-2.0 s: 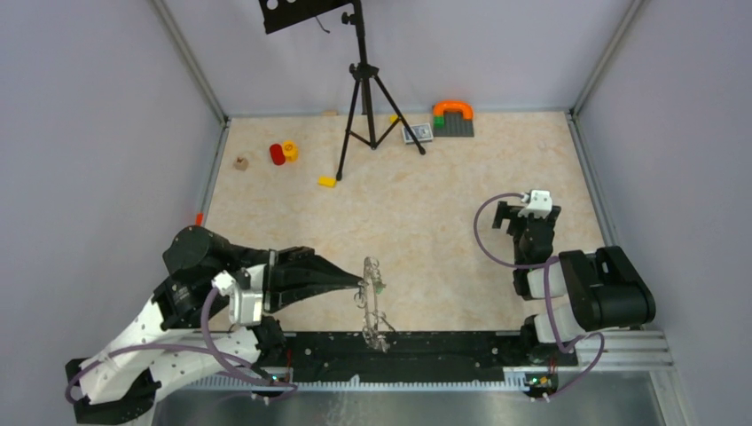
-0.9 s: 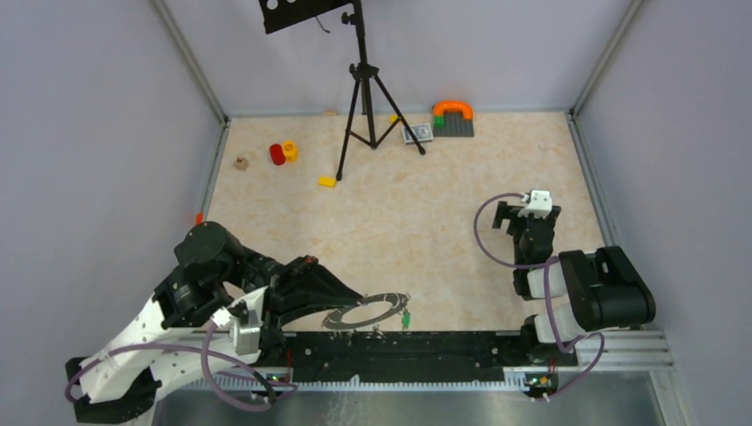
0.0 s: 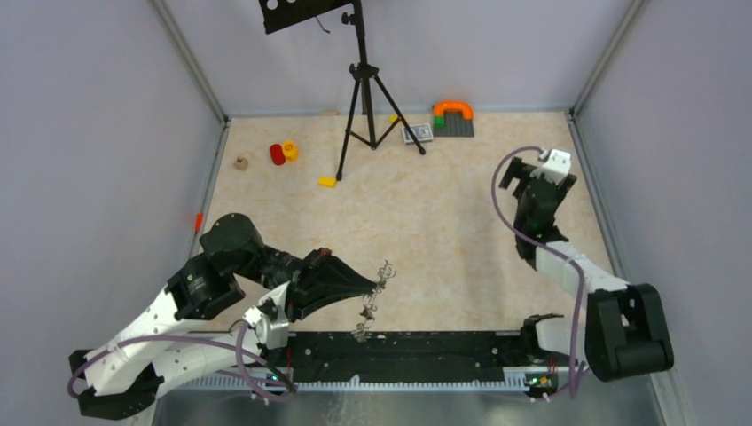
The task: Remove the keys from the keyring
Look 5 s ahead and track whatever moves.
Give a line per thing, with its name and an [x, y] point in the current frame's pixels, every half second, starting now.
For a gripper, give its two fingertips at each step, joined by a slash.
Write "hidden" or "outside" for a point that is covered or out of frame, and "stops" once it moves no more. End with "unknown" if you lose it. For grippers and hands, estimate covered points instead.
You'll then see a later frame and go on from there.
large metal keyring with tagged keys: [374, 301] [375, 290] [382, 269] [388, 256] [385, 247] [385, 255] [391, 256] [405, 262] [419, 271] [408, 267] [410, 273]
robot's left gripper: [378, 289]/[378, 289] [380, 278]/[380, 278] [385, 253]/[385, 253] [382, 230]/[382, 230] [386, 229]/[386, 229] [385, 231]/[385, 231] [367, 215]/[377, 269] [372, 226]/[377, 284] [392, 237]/[390, 278] [404, 243]/[400, 277] [413, 242]/[407, 280]
robot's right gripper: [516, 168]/[550, 179] [512, 168]/[545, 181] [423, 184]/[442, 163] [419, 226]/[423, 198] [385, 241]/[386, 228] [384, 233]/[384, 233] [389, 230]/[389, 230] [407, 229]/[407, 229] [418, 239]/[418, 239] [415, 244]/[415, 244] [414, 251]/[414, 251]

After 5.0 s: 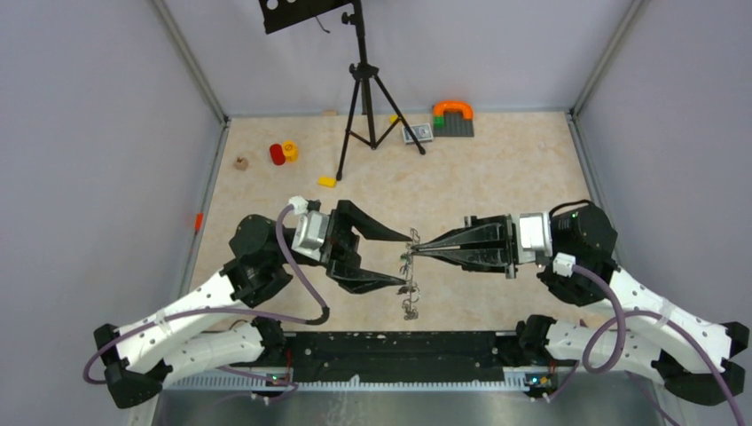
large metal keyring with tagged keys: [410, 273] [410, 278] [410, 284] [406, 283] [392, 274] [389, 291] stops
robot's left gripper: [413, 242]/[407, 280] [417, 249]/[410, 280] [417, 259]/[415, 267] [407, 259]/[407, 267] [388, 243]/[388, 251] [381, 244]/[381, 244] [371, 238]/[394, 267] [351, 280]/[381, 288] [352, 285]/[378, 292] [361, 274]/[379, 280] [361, 271]/[371, 274]
robot's right gripper: [414, 251]/[414, 251] [413, 252]/[413, 252] [413, 252]/[413, 252] [422, 246]/[422, 246] [396, 271]/[394, 239] [387, 255]/[390, 227] [413, 242]/[433, 238] [418, 282]/[436, 284] [417, 282]/[433, 284] stops

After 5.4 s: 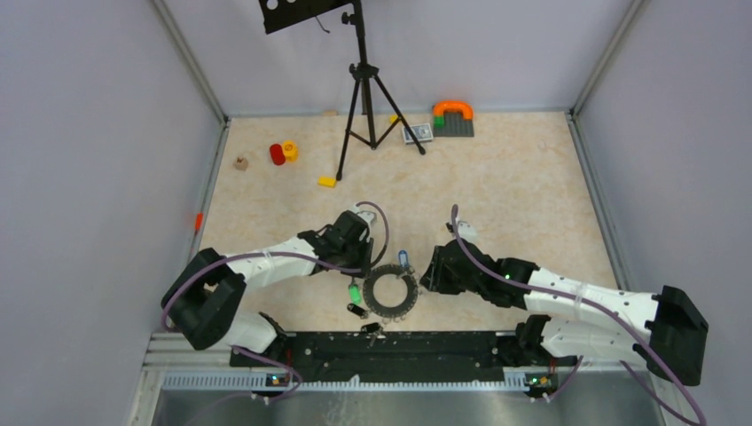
large metal keyring with tagged keys: [390, 292] [391, 288] [391, 283] [385, 288] [379, 293] [374, 298] [374, 298] [374, 298] [373, 297] [373, 297] [370, 272]
robot's left gripper: [366, 274]/[370, 275] [370, 276]/[370, 276] [376, 256]/[376, 256] [376, 252]/[376, 252] [381, 251]/[381, 251] [371, 254]/[374, 256] [340, 271]/[355, 271] [346, 275]/[354, 274] [349, 278]/[354, 277] [352, 278]/[352, 278] [360, 252]/[360, 252]
robot's right gripper: [422, 281]/[429, 282] [421, 281]/[429, 282] [408, 273]/[418, 271] [391, 270]/[404, 264] [407, 264]/[419, 239] [404, 270]/[408, 246] [398, 270]/[406, 262] [401, 266]/[410, 260] [402, 267]/[411, 261] [402, 267]/[411, 261] [407, 258]/[416, 252]

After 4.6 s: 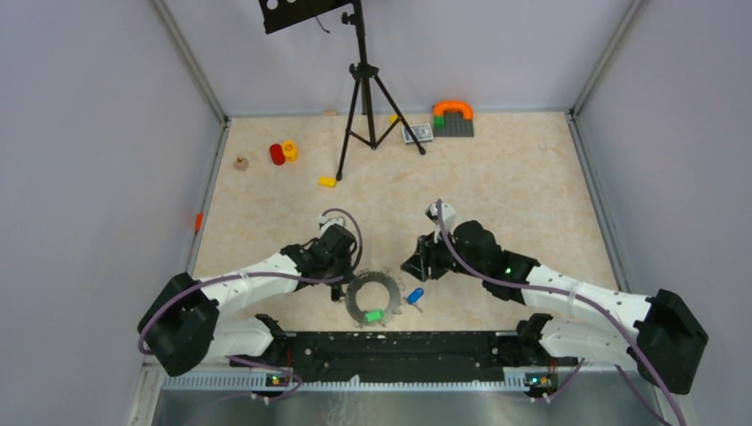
large metal keyring with tagged keys: [372, 297] [369, 263] [372, 252] [365, 239] [383, 235] [383, 235] [383, 235] [383, 235] [384, 235] [393, 229] [408, 220]
robot's left gripper: [352, 278]/[352, 278] [365, 242]/[365, 242] [370, 219]/[370, 219] [371, 176]/[371, 176] [346, 194]/[360, 196] [326, 217]/[354, 212] [339, 221]/[360, 216] [353, 240]/[365, 236] [359, 236]/[370, 232] [360, 235]/[371, 231] [346, 219]/[373, 213]
robot's right gripper: [402, 266]/[411, 260] [409, 256]/[418, 249] [412, 253]/[422, 242] [411, 233]/[426, 216] [415, 233]/[434, 223] [419, 228]/[436, 229] [417, 206]/[428, 210] [410, 207]/[418, 210] [408, 209]/[413, 212] [409, 213]/[409, 213] [420, 185]/[420, 185]

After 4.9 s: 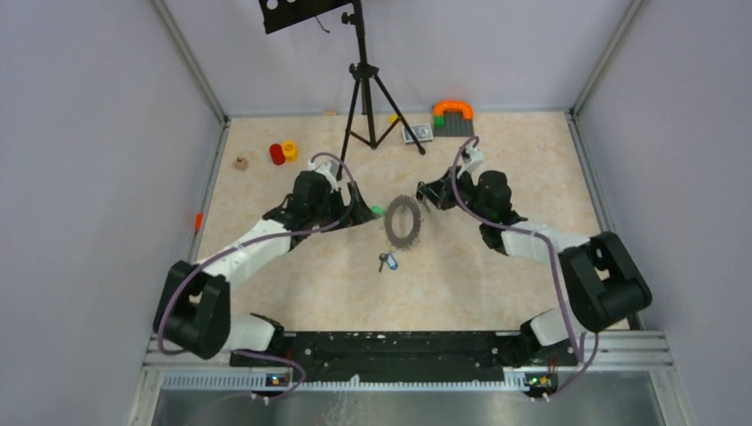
large metal keyring with tagged keys: [403, 222] [425, 201] [430, 193] [437, 202] [428, 207] [417, 213] [421, 215] [423, 217] [423, 217] [430, 219] [436, 220]
robot's left gripper: [347, 223]/[374, 216] [322, 206]/[349, 205] [323, 186]/[348, 193] [337, 180]/[357, 202] [364, 186]/[381, 214] [402, 197]/[415, 232] [410, 200]/[422, 236] [409, 195]/[420, 234] [416, 196]/[430, 232] [423, 209]/[430, 236] [431, 227]/[431, 230]
robot's right gripper: [420, 188]/[420, 188] [435, 161]/[435, 161] [436, 151]/[436, 151] [434, 152]/[434, 152] [431, 156]/[431, 156] [429, 160]/[429, 160] [432, 161]/[432, 161] [432, 161]/[432, 161] [432, 167]/[432, 167] [438, 169]/[438, 169] [442, 170]/[442, 170]

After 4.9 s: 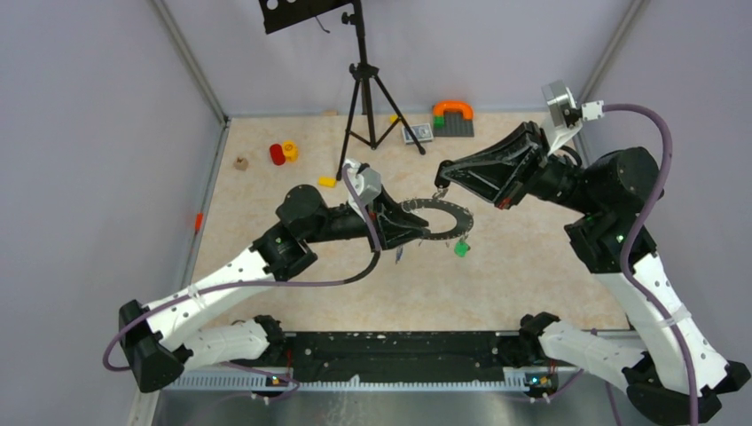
large metal keyring with tagged keys: [436, 220] [432, 221] [415, 211] [384, 180] [371, 160] [371, 153] [364, 151] [350, 155] [343, 168] [343, 183] [343, 195]
robot's left gripper: [430, 225]/[431, 231] [430, 235]/[430, 236] [419, 228]/[419, 230] [388, 195]/[389, 196] [381, 175]/[381, 176] [385, 169]/[386, 170] [381, 166]/[381, 167] [365, 168]/[366, 170] [366, 183]/[366, 185] [365, 198]/[365, 199] [365, 209]/[365, 210]
robot's right gripper: [442, 169]/[442, 169] [442, 166]/[442, 166] [460, 173]/[468, 156] [470, 206]/[477, 194] [435, 239]/[436, 228] [378, 235]/[384, 218] [376, 219]/[383, 201] [376, 220]/[381, 205] [376, 229]/[379, 213] [386, 232]/[388, 215] [391, 234]/[394, 217]

